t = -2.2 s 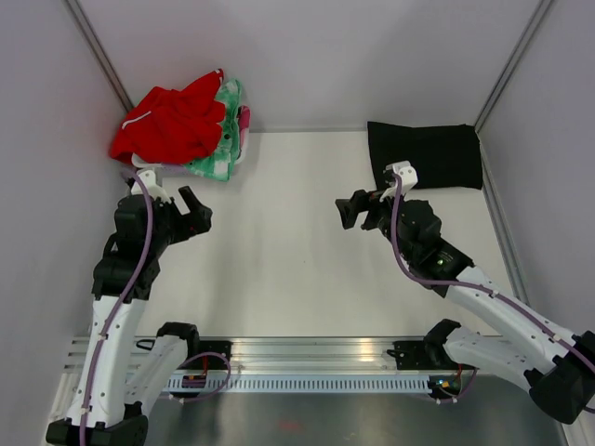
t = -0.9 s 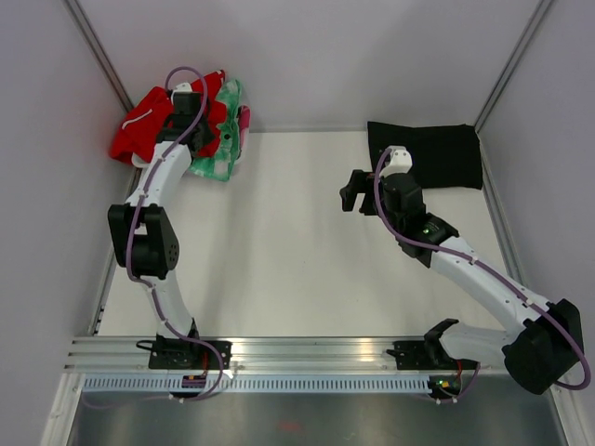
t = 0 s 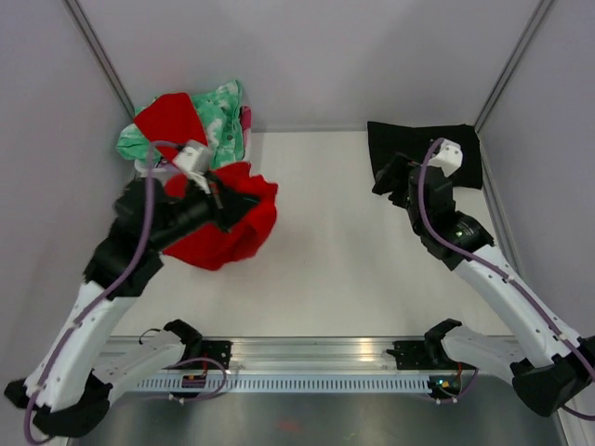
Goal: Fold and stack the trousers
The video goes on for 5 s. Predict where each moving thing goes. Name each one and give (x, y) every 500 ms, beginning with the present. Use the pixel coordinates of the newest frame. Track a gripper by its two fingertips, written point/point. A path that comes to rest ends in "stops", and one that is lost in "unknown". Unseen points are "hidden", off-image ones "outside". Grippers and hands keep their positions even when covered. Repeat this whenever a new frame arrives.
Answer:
red trousers: (208, 194) (251, 227) (251, 228) (252, 228) (266, 233) (282, 239) (282, 239) (285, 238) (292, 236) (302, 234) (302, 234)
robot's left gripper: (261, 195)/(261, 195) (328, 271)/(352, 292) (216, 256)/(239, 239) (241, 242)/(247, 237) (285, 187)/(285, 187) (356, 234)/(385, 248) (244, 215)/(270, 203) (254, 227)/(279, 216) (266, 211)/(266, 211) (251, 188)/(274, 175) (211, 231)/(235, 213)
robot's right gripper: (379, 173)/(411, 184) (389, 197)/(421, 208) (317, 223)/(347, 216) (311, 216)/(341, 209) (390, 176)/(422, 187) (459, 188)/(490, 211) (368, 207)/(398, 211) (362, 210)/(388, 213) (421, 222)/(421, 222) (420, 214)/(453, 232) (360, 197)/(389, 204)

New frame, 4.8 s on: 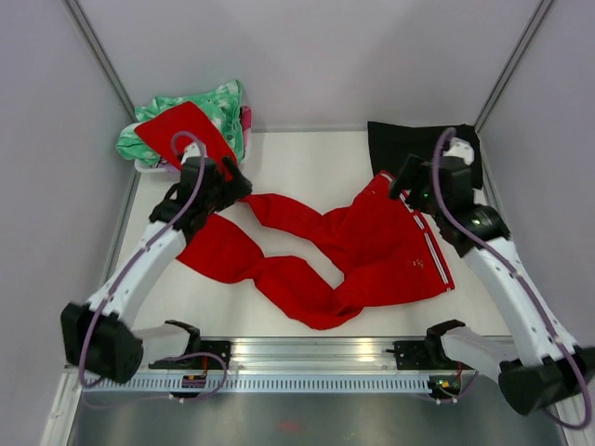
red trousers: (302, 234) (302, 234) (302, 234) (302, 237) (300, 239) (299, 240) (297, 241) (299, 237) (295, 229) stops
robot's left gripper: (224, 198)/(250, 184) (200, 273)/(219, 253) (209, 262)/(209, 262) (165, 275)/(165, 275) (157, 282)/(172, 254) (173, 311)/(186, 280) (190, 315)/(201, 286) (196, 292)/(196, 292) (144, 244)/(144, 244) (166, 254)/(189, 239) (174, 275)/(189, 246)
robot's right gripper: (392, 184)/(424, 195) (347, 199)/(375, 205) (351, 205)/(378, 212) (369, 203)/(396, 214) (364, 202)/(391, 211) (362, 206)/(389, 214) (361, 212)/(388, 221) (361, 212)/(387, 221) (361, 212)/(388, 221) (357, 214)/(385, 218) (349, 223)/(376, 225)

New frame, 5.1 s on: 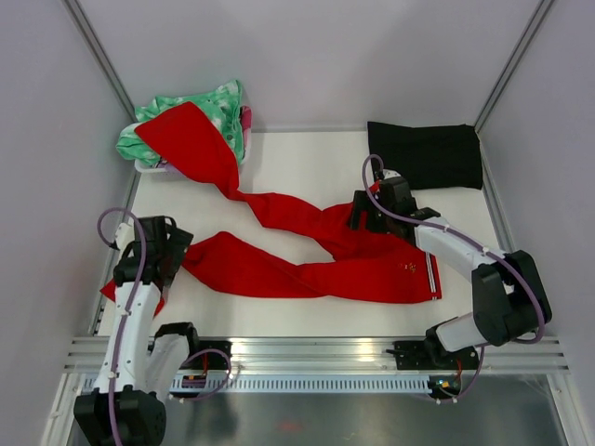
robot's left gripper: (174, 269)/(187, 240) (174, 280)/(171, 250) (150, 265)/(150, 265) (121, 244)/(121, 244) (144, 235)/(170, 222) (159, 282)/(179, 256) (162, 311)/(169, 283) (160, 291)/(160, 291) (124, 213)/(124, 213) (136, 216)/(136, 216) (113, 212)/(113, 212)
robot's right gripper: (348, 223)/(375, 225) (342, 223)/(368, 225) (340, 221)/(366, 222) (320, 214)/(345, 209) (313, 231)/(338, 222) (307, 228)/(332, 221) (306, 227)/(332, 223) (304, 228)/(330, 223) (303, 224)/(329, 220) (313, 234)/(340, 229) (291, 278)/(312, 255)

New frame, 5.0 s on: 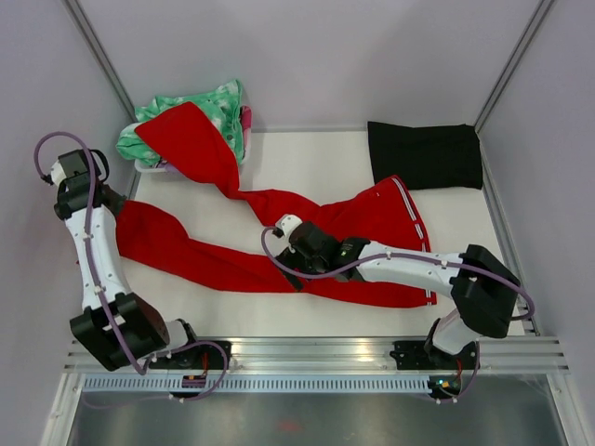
red trousers: (286, 226) (286, 228) (286, 228) (288, 229) (298, 235) (302, 239) (302, 239) (301, 239) stops
robot's left gripper: (113, 213)/(113, 213) (117, 228)/(117, 228) (123, 234)/(123, 234) (138, 181)/(138, 181) (124, 156)/(155, 148) (171, 217)/(194, 197) (200, 222)/(204, 194) (200, 212)/(197, 188) (150, 184)/(150, 184) (131, 236)/(131, 236) (117, 235)/(117, 235)
robot's right gripper: (290, 278)/(311, 255) (295, 287)/(313, 263) (303, 294)/(322, 273) (312, 278)/(312, 278) (309, 312)/(322, 296) (303, 280)/(327, 260) (311, 252)/(339, 240) (312, 255)/(339, 244) (315, 255)/(343, 245) (315, 264)/(342, 255) (301, 293)/(321, 273)

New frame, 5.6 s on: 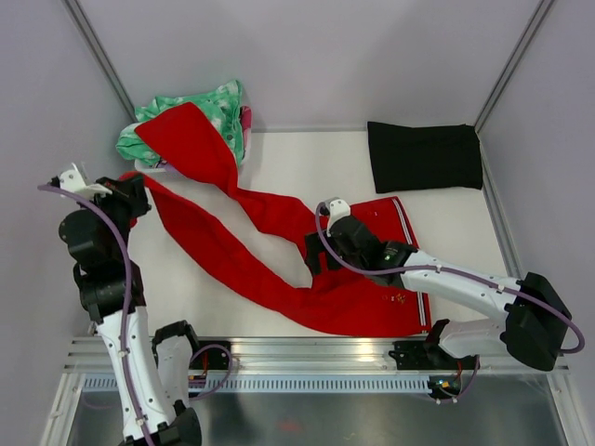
red trousers: (297, 239) (295, 243) (293, 246) (293, 246) (289, 229) (290, 236) (288, 242) (291, 243) (301, 244) (313, 241) (315, 239)
robot's left gripper: (137, 173)/(139, 173) (141, 244)/(160, 217) (204, 279)/(222, 259) (211, 255)/(211, 254) (208, 196)/(208, 196) (196, 271)/(209, 255) (174, 251)/(195, 224) (144, 248)/(162, 226) (136, 241)/(156, 221) (161, 240)/(179, 226) (175, 246)/(177, 244)
robot's right gripper: (306, 260)/(332, 248) (294, 277)/(317, 261) (299, 266)/(326, 253) (307, 262)/(335, 251) (318, 256)/(346, 247) (321, 261)/(349, 252) (357, 260)/(388, 265) (382, 268)/(409, 280) (413, 245)/(436, 262) (434, 228)/(457, 245) (428, 209)/(452, 224)

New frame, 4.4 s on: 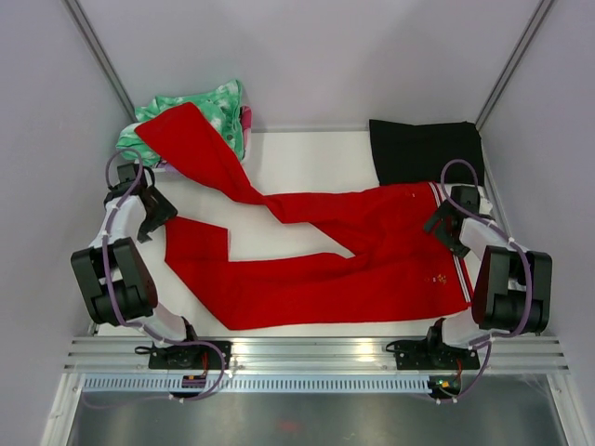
robot's left gripper: (151, 237)/(171, 220) (169, 248)/(182, 238) (160, 243)/(164, 240) (157, 250)/(180, 236) (172, 232)/(186, 224) (173, 223)/(173, 223) (105, 240)/(105, 240) (120, 262)/(120, 262) (122, 221)/(146, 200) (155, 289)/(165, 271) (169, 269)/(170, 268)
robot's right gripper: (430, 233)/(453, 250) (430, 209)/(454, 225) (422, 210)/(447, 225) (407, 210)/(432, 222) (405, 210)/(430, 222) (399, 213)/(424, 224) (374, 202)/(400, 210) (371, 204)/(397, 211) (374, 208)/(400, 214) (364, 220)/(390, 226) (368, 221)/(395, 227)

